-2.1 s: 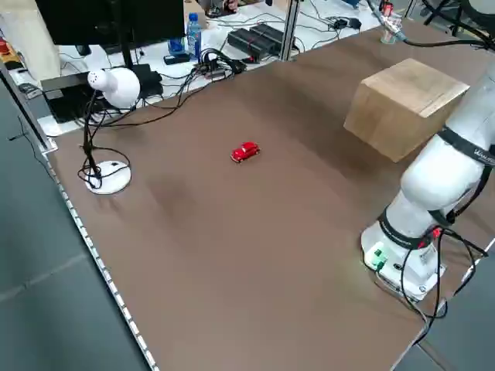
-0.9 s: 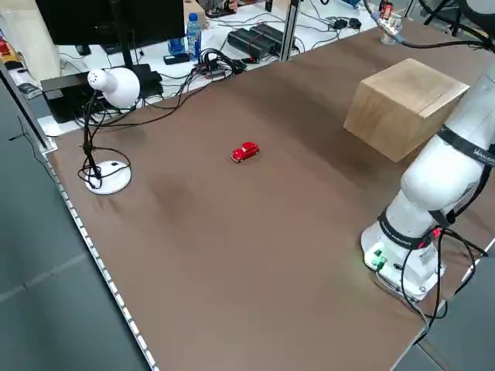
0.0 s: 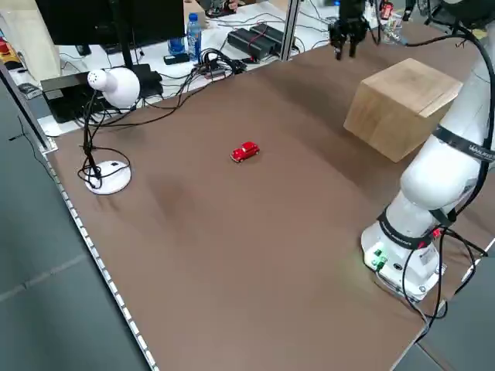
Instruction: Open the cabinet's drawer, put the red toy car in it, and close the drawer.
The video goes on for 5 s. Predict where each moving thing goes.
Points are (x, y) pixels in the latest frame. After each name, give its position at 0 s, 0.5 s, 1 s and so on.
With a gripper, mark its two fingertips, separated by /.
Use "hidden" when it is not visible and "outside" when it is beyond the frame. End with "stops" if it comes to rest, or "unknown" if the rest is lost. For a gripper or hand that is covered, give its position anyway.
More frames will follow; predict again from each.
black robot gripper: (339, 60)/(352, 57) (354, 66)/(361, 62) (364, 71)/(367, 66) (366, 76)/(369, 69) (367, 79)/(371, 72) stops

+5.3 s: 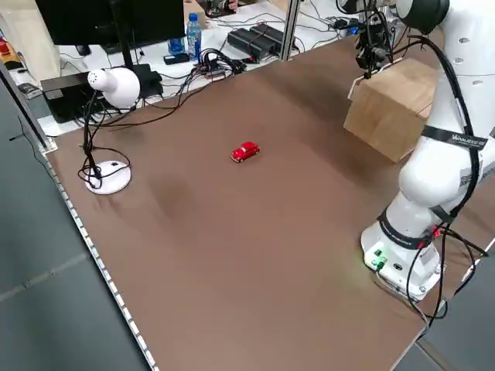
wooden drawer: (398, 89) (395, 87) (392, 86) (389, 84) (385, 82) (383, 81) (381, 79) (379, 79) stops
black robot gripper: (367, 79)/(370, 72) (367, 79)/(370, 72) (367, 79)/(369, 71) (367, 79)/(369, 71) (367, 79)/(369, 71) (367, 79)/(369, 71) (367, 79)/(368, 71) (367, 79)/(368, 71) (367, 79)/(368, 71) (367, 79)/(367, 71) (349, 73)/(351, 67)

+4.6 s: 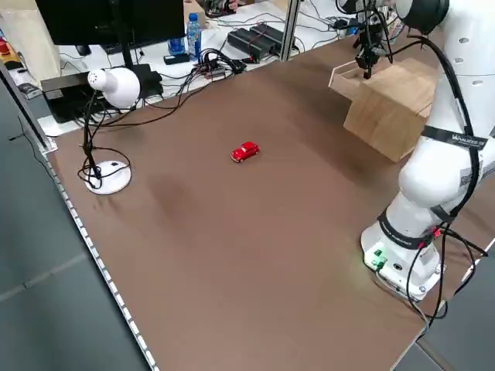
red toy car: (245, 152) (245, 152) (245, 152) (245, 152) (245, 152) (245, 152) (245, 152) (245, 152) (245, 149) (243, 134) (273, 90)
black robot gripper: (367, 79)/(367, 71) (345, 72)/(347, 66) (322, 65)/(327, 61) (285, 80)/(287, 74) (269, 104)/(272, 98) (258, 130)/(264, 124) (257, 145)/(262, 139) (255, 153)/(254, 145) (252, 155)/(246, 145) (250, 140)/(245, 130) (280, 94)/(274, 85)

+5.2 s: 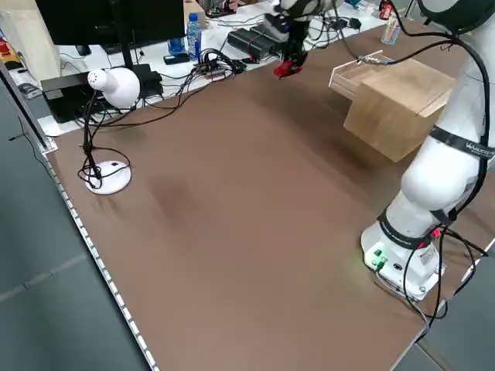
red toy car: (288, 69) (330, 55) (348, 58) (362, 64) (363, 70) (361, 76) stops
black robot gripper: (295, 73)/(289, 64) (337, 58)/(331, 51) (356, 60)/(349, 54) (369, 66)/(361, 60) (372, 70)/(361, 64) (371, 74)/(358, 69) (371, 69)/(356, 63) (372, 53)/(356, 42) (377, 45)/(369, 36) (383, 37)/(381, 30) (383, 37)/(384, 32)

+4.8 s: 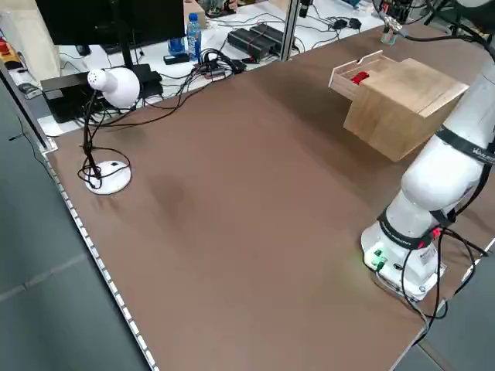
wooden drawer: (377, 79) (377, 79) (377, 79) (377, 79) (378, 79) (382, 81) (388, 83) (393, 86) (397, 88) (402, 91) (405, 93)
black robot gripper: (386, 32)/(389, 26) (378, 45)/(377, 41) (373, 53)/(370, 50) (372, 53)/(370, 51) (373, 54)/(370, 52) (377, 56)/(375, 54) (383, 59)/(380, 56) (388, 61)/(386, 59) (392, 62)/(389, 60) (396, 64)/(393, 62) (399, 61)/(394, 59)

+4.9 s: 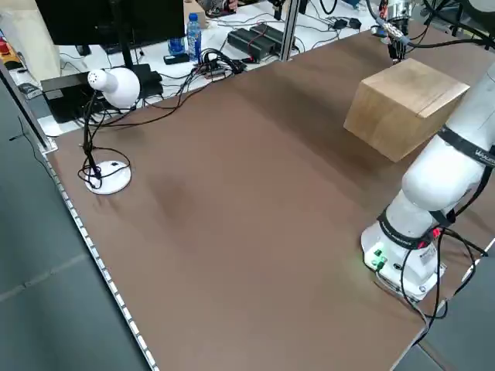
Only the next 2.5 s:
black robot gripper: (399, 65)/(395, 63) (398, 45)/(391, 42) (397, 29)/(387, 26) outside outside outside

